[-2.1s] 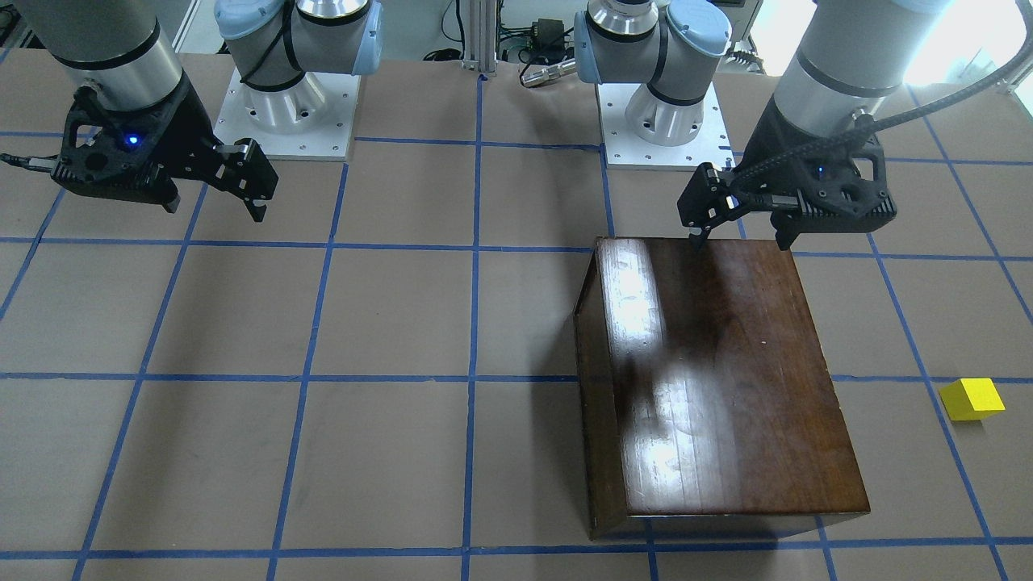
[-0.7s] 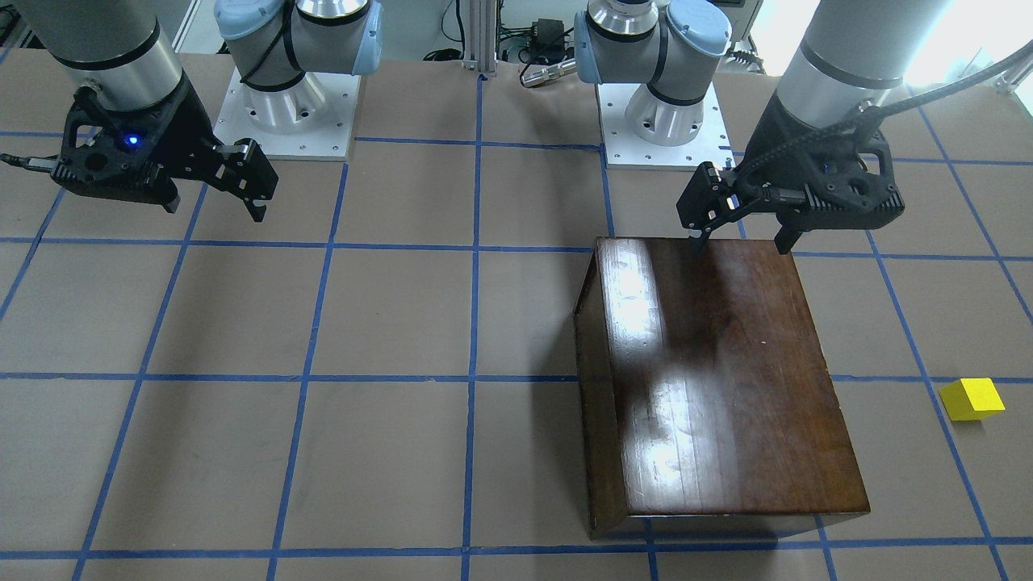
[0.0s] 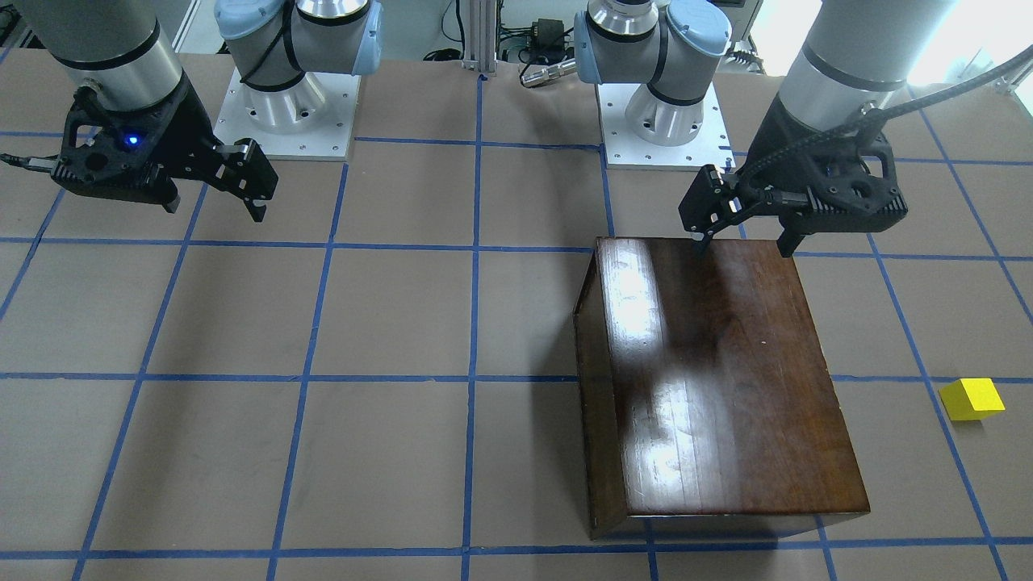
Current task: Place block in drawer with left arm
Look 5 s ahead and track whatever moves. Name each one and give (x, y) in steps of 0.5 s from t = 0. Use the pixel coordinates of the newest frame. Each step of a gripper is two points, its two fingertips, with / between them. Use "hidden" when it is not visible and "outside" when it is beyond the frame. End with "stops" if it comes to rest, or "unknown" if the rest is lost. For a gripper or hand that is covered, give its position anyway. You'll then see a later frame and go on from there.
robot's left gripper: (775, 251)/(695, 252) (793, 283)/(712, 285) (870, 311)/(792, 311) (936, 330)/(860, 324) (945, 348)/(879, 342) (921, 364)/(864, 358) (900, 375)/(847, 368) (889, 381)/(838, 372) (875, 385)/(827, 375) (866, 385)/(818, 375) (856, 387)/(810, 377)

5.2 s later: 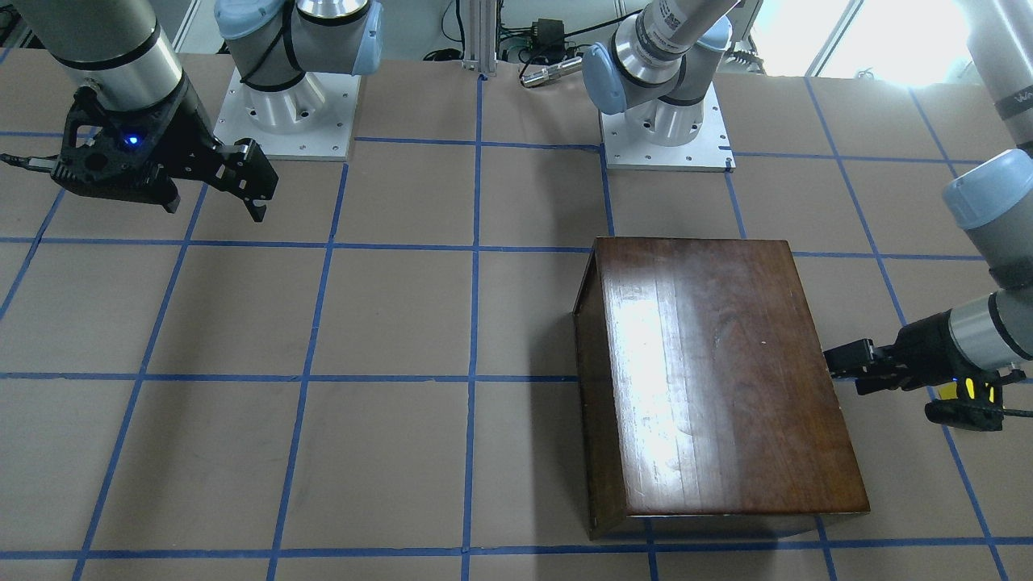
wooden drawer: hidden hidden (772, 382) (780, 382) (789, 382) (800, 382) (809, 382) (816, 382) (823, 382) (829, 382) (835, 381)
robot's left gripper: (853, 388)/(807, 379) (848, 391)/(806, 382) (852, 392)/(812, 383) (857, 391)/(816, 383) (870, 388)/(829, 380) (883, 385)/(840, 378) (892, 383)/(849, 376) (904, 378)/(859, 371) (911, 377)/(865, 370) (916, 375)/(870, 369) (924, 372)/(877, 366)

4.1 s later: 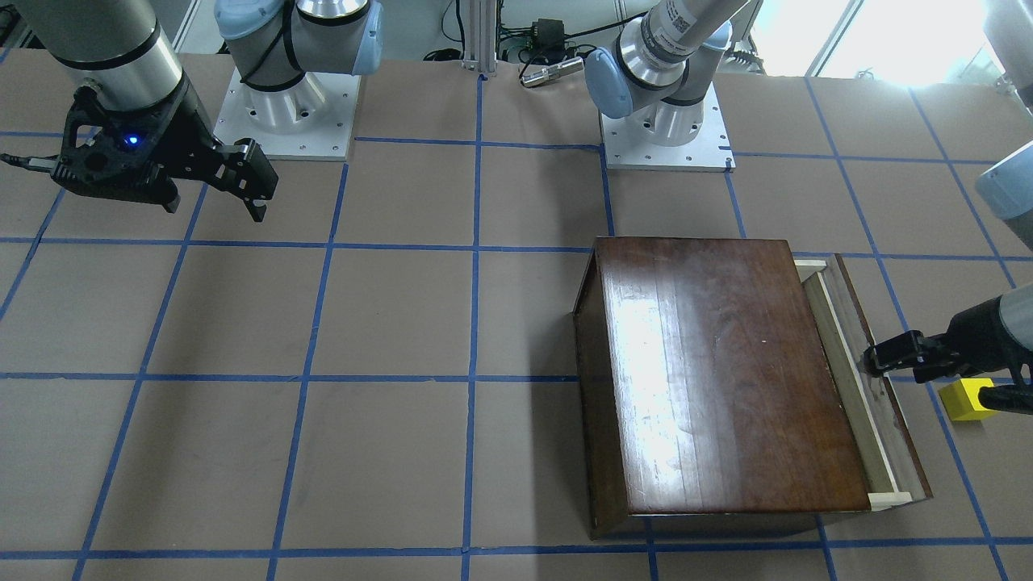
wooden drawer: (825, 382) (831, 382) (837, 381) (842, 381) (847, 381) (851, 382) stops
robot's left gripper: (912, 376)/(866, 370) (918, 374)/(872, 368) (924, 371)/(878, 365) (926, 370)/(879, 364) (935, 369)/(887, 364) (937, 370)/(889, 365) (944, 372)/(895, 367) (945, 372)/(896, 367) (955, 367)/(904, 363) (961, 367)/(909, 362) (998, 372)/(940, 369)

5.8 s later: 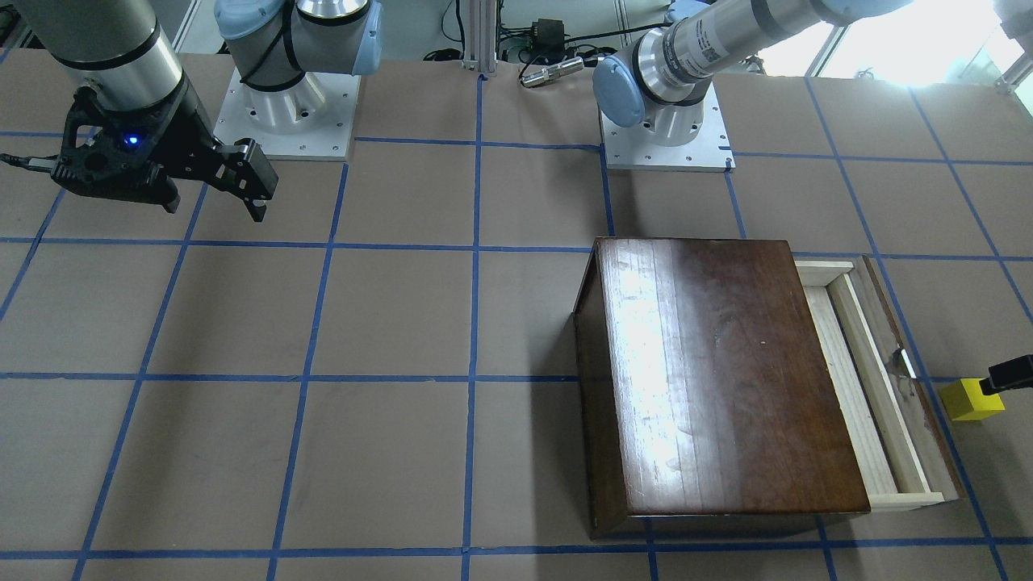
yellow block: (972, 399) (972, 399) (972, 399) (972, 399) (972, 399) (982, 392) (998, 381) (990, 366) (968, 348) (936, 350) (900, 358)
robot's left gripper: outside/(986, 390) (1025, 395)/(970, 394) (1015, 397)/(961, 394) (1007, 398)/(954, 394) (1001, 400)/(953, 395) (991, 401)/(959, 398) (1010, 393)/(977, 389) (1021, 363)/(986, 360) (995, 346)/(958, 345) (938, 342)/(899, 343) (882, 351)/(846, 352)

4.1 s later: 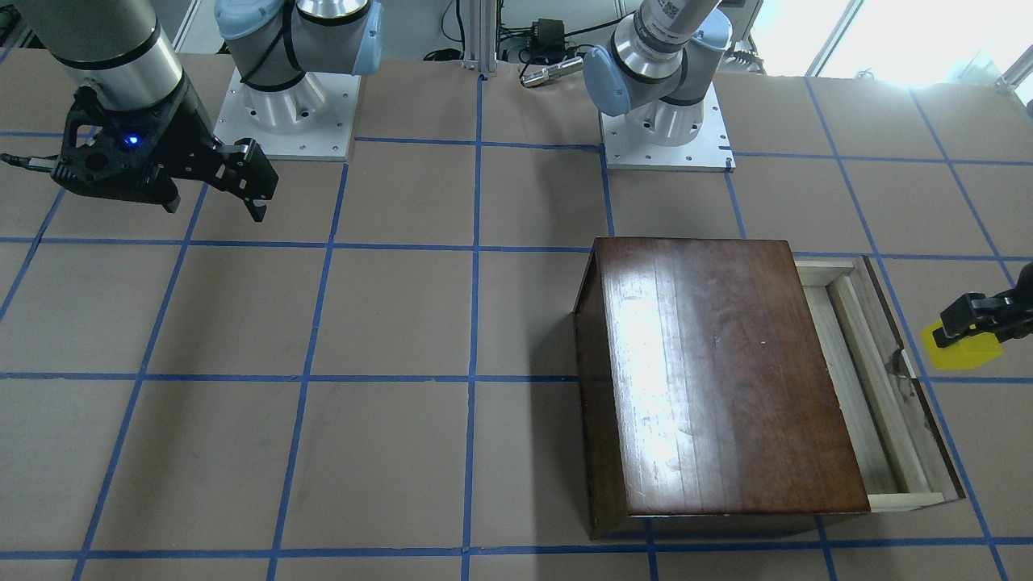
yellow block: (962, 344) (926, 352) (891, 360) (855, 368) stops
robot's left gripper: (983, 343)/(945, 342) (920, 345)/(881, 346) (874, 352)/(838, 353) (865, 355)/(830, 356) (890, 348)/(831, 350) (907, 309)/(841, 310) (919, 232)/(847, 234) (907, 210)/(832, 209) (834, 213)/(757, 214) (774, 212)/(696, 214) (757, 215)/(677, 217)

